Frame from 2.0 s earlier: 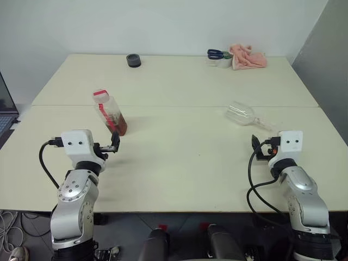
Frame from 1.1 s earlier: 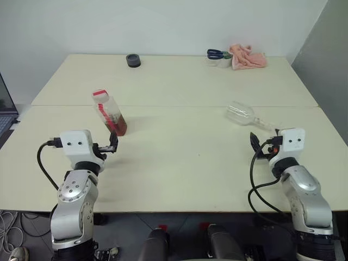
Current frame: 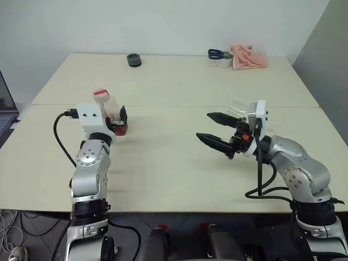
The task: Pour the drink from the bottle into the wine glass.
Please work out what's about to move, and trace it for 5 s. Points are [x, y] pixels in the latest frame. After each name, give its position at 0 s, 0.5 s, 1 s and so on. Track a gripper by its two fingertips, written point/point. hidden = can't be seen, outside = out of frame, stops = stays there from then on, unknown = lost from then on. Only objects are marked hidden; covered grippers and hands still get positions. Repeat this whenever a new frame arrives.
clear bottle with amber drink: [111, 114] [111, 114] [137, 111] [169, 107] [182, 113] [181, 113] [184, 111] [185, 119] [184, 121] stops
white bottle cap with red stripe: [101, 96] [101, 96] [132, 92] [170, 87] [182, 92] [181, 91] [184, 91] [185, 99] [185, 101] [185, 101] [188, 101]
left gripper: [96, 107]/[123, 105] [98, 103]/[126, 102] [127, 99]/[148, 101] [160, 94]/[178, 98] [174, 103]/[190, 111] [173, 103]/[189, 111] [177, 101]/[193, 110] [179, 105]/[195, 114] [179, 107]/[195, 115] [179, 107]/[195, 115] [182, 107]/[197, 116]
right gripper: [196, 134]/[207, 114] [196, 132]/[208, 113] [192, 121]/[206, 104] [185, 107]/[202, 91] [177, 102]/[196, 89] [176, 102]/[194, 90] [179, 101]/[196, 87] [184, 93]/[202, 71] [176, 102]/[193, 82] [176, 104]/[189, 89] [183, 107]/[191, 94]

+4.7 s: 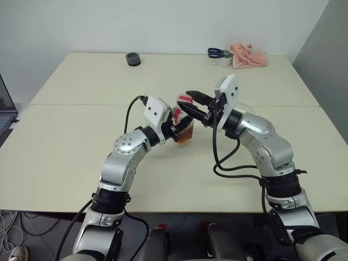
clear bottle with amber drink: [184, 121] [189, 122] [193, 122] [195, 116] [194, 118] [192, 128] [192, 130] [195, 128] [195, 124] [194, 128] [196, 133]
white bottle cap with red stripe: [185, 101] [190, 102] [194, 102] [195, 96] [195, 97] [193, 107] [192, 108] [194, 106] [196, 103] [195, 105] [198, 110]
left gripper: [179, 107]/[194, 115] [184, 107]/[199, 117] [188, 107]/[204, 119] [189, 102]/[205, 113] [189, 103]/[205, 115] [191, 111]/[205, 127] [191, 114]/[205, 129] [190, 114]/[206, 126] [191, 110]/[206, 122] [192, 112]/[207, 126] [196, 116]/[210, 132]
right gripper: [177, 102]/[186, 92] [188, 110]/[195, 95] [198, 118]/[204, 97] [191, 106]/[207, 87] [185, 100]/[201, 83] [187, 113]/[190, 96] [187, 116]/[191, 96] [189, 118]/[203, 94] [183, 105]/[195, 88] [185, 110]/[187, 95] [191, 117]/[189, 96]

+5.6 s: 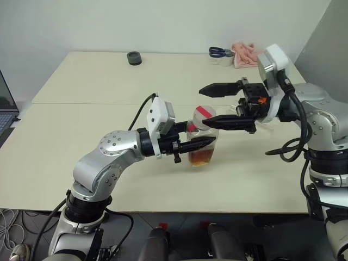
clear bottle with amber drink: [202, 138] [198, 129] [196, 124] [196, 123] [196, 123] [195, 123] [195, 122] [195, 122] [195, 122] [195, 122] [183, 115]
white bottle cap with red stripe: [204, 116] [199, 107] [197, 102] [197, 101] [197, 101] [196, 101] [196, 101] [197, 99] [193, 71] [214, 220] hidden
left gripper: [202, 121]/[216, 139] [195, 113]/[210, 128] [192, 109]/[207, 122] [192, 108]/[208, 121] [192, 108]/[209, 120] [192, 108]/[208, 120] [191, 107]/[208, 120] [191, 107]/[208, 119] [191, 107]/[208, 119] [191, 107]/[208, 119] [177, 101]/[195, 109]
right gripper: [202, 122]/[199, 91] [189, 113]/[196, 87] [182, 107]/[194, 84] [187, 106]/[200, 84] [191, 106]/[203, 85] [192, 107]/[203, 85] [192, 107]/[203, 85] [192, 102]/[198, 89] [195, 94]/[198, 86] [197, 94]/[200, 86] [201, 101]/[204, 95]

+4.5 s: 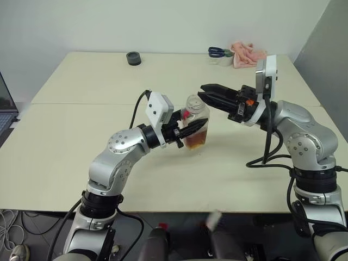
clear bottle with amber drink: [195, 122] [183, 115] [156, 113] [125, 113] [110, 113] stops
left gripper: [191, 107]/[208, 119] [177, 101]/[195, 109] [146, 101]/[165, 105] [111, 103]/[130, 102] [96, 103]/[115, 102] [90, 103]/[116, 103] [90, 115]/[117, 115] [134, 136]/[156, 147] [163, 145]/[180, 162] [174, 143]/[190, 163] [176, 142]/[191, 162]
right gripper: [197, 94]/[200, 86] [201, 101]/[204, 95] [197, 112]/[200, 106] [190, 125]/[194, 117] [188, 140]/[198, 122] [187, 145]/[199, 124] [186, 145]/[199, 124] [210, 146]/[223, 127] [233, 141]/[246, 122] [252, 131]/[264, 112] [258, 125]/[264, 115]

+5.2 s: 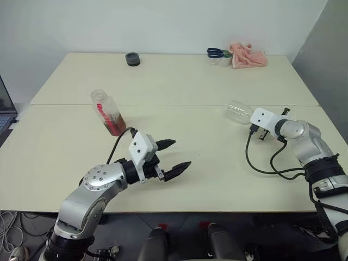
clear bottle with amber drink: [110, 113] [101, 116] [110, 113] [110, 113] [110, 113] [110, 113] [108, 114] [107, 115] [107, 116] [109, 114] [110, 114]
clear wine glass: [249, 116] [207, 99] [181, 100] [189, 108] [199, 114] [204, 121] [194, 115] [185, 110] [179, 106] stops
left gripper: [176, 141]/[191, 162] [158, 147]/[178, 162] [146, 154]/[170, 165] [147, 153]/[171, 164] [147, 154]/[170, 165] [144, 156]/[168, 167] [140, 153]/[165, 163] [136, 150]/[161, 160] [130, 147]/[155, 155] [107, 145]/[133, 148] [96, 136]/[122, 138]
right gripper: [259, 123]/[262, 119] [212, 110]/[214, 108] [181, 114]/[184, 111] [189, 123]/[193, 119] [195, 127]/[199, 125] [196, 132]/[202, 130] [186, 129]/[195, 124] [175, 125]/[189, 118] [172, 127]/[187, 114] [189, 149]/[197, 127] [192, 156]/[198, 129]

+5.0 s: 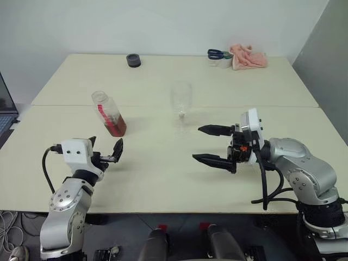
clear bottle with amber drink: [110, 114] [110, 114] [110, 114] [109, 114] [107, 113] [132, 78] [143, 67] [149, 69] [148, 70] [147, 67] [146, 67]
left gripper: [96, 136]/[122, 138] [95, 131]/[120, 135] [94, 125]/[118, 129] [97, 114]/[119, 118] [100, 111]/[119, 113] [124, 76]/[143, 81] [136, 59]/[148, 76] [148, 57]/[150, 78] [150, 57]/[147, 79] [148, 54]/[145, 77] [147, 54]/[144, 77]
right gripper: [192, 156]/[198, 129] [190, 150]/[197, 125] [192, 146]/[201, 122] [193, 144]/[203, 121] [194, 140]/[205, 118] [201, 111]/[219, 93] [203, 102]/[223, 87] [202, 103]/[223, 88] stops

